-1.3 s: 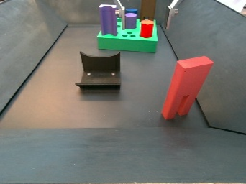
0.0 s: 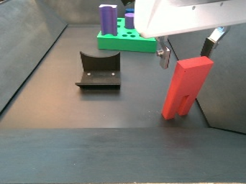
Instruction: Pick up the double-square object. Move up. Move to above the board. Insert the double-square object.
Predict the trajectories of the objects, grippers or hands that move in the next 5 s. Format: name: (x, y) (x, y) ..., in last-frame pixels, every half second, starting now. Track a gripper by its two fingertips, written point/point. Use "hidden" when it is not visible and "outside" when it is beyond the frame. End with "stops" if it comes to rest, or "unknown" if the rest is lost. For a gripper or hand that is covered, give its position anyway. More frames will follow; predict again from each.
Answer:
red double-square block: (186, 88) (186, 88) (186, 88) (187, 88) (188, 88) (190, 84) (198, 67) (213, 42) (227, 15) (203, 2) (175, 0)
gripper: (166, 66)/(201, 59) (166, 78)/(201, 69) (168, 86)/(202, 77) (179, 82)/(194, 78) (179, 83)/(194, 79) (180, 81)/(195, 77) (188, 62)/(205, 58) (208, 35)/(225, 31) outside outside outside

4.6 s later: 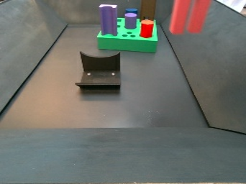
red double-square block: (197, 0) (170, 0) hidden hidden hidden (122, 0) (117, 0) (113, 5) (112, 9) stops

